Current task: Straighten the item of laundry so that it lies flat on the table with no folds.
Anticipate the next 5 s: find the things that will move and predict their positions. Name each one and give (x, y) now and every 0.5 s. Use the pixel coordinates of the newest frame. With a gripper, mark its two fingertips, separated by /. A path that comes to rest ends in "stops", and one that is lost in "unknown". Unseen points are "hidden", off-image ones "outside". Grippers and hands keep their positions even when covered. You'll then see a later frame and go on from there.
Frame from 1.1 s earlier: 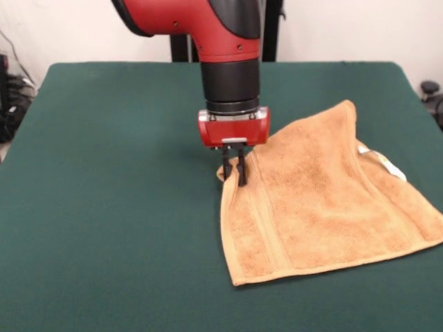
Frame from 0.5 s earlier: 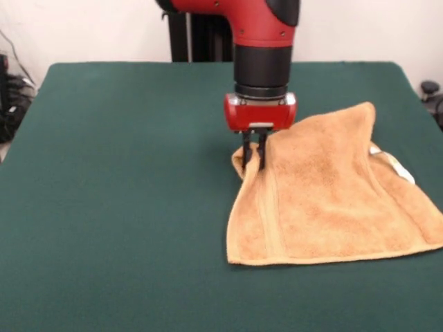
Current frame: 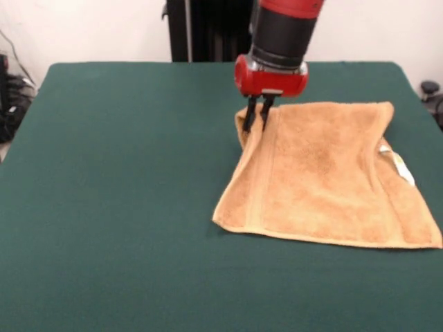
orange towel: (325, 176) (303, 167) (246, 163) (202, 169) (178, 179) (155, 186) (153, 202) (176, 214) (192, 217) (198, 217) (201, 217)
gripper: (253, 131)/(253, 131) (229, 111)/(229, 111) (181, 99)/(180, 99) (131, 113)/(131, 112) (91, 136)/(91, 136) (75, 173)/(75, 173) (54, 206)/(53, 206) (100, 240)/(100, 240) (137, 255)/(137, 255) (169, 254)/(141, 256) (197, 227)/(168, 228)

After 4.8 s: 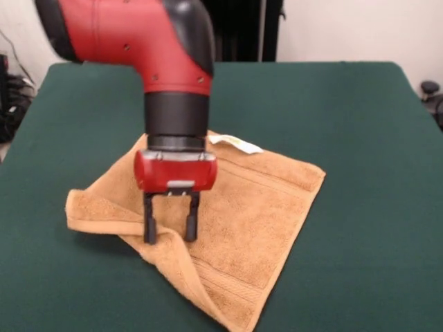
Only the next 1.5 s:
orange towel: (205, 216) (196, 217) (189, 218) (189, 218)
gripper: (185, 241)/(155, 243) (201, 209)/(171, 208) (97, 147)/(53, 135) (43, 127)/(1, 116)

